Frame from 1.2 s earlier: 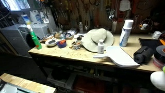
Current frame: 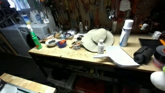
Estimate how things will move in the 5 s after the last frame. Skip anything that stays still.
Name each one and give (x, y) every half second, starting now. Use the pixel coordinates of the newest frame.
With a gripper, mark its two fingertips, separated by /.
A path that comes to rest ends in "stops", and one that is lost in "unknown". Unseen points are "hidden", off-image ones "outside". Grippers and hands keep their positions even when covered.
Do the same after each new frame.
gripper: (19, 21)/(11, 22) (35, 28)/(30, 28) (40, 36)/(37, 36) (41, 35)/(39, 33) (48, 36)/(45, 33) (48, 35)/(45, 32) (50, 37)/(48, 35) (51, 43)/(50, 42) (51, 43)/(50, 42) (51, 43)/(51, 41) (52, 44)/(52, 43)

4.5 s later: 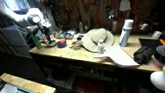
small gray round container: (52, 42) (52, 42) (51, 42) (53, 36) (58, 34) (62, 33) (66, 36) (72, 39) (79, 47) (79, 52) (78, 52)
gripper: (51, 43)/(51, 41) (52, 44)/(52, 43) (51, 44)/(51, 44) (53, 38)/(53, 37) (56, 34)/(56, 34) (62, 34)/(62, 33) (65, 37)/(65, 37) (66, 38)/(66, 38) (78, 48)/(78, 48) (77, 56)/(77, 55) (77, 53)/(77, 53)

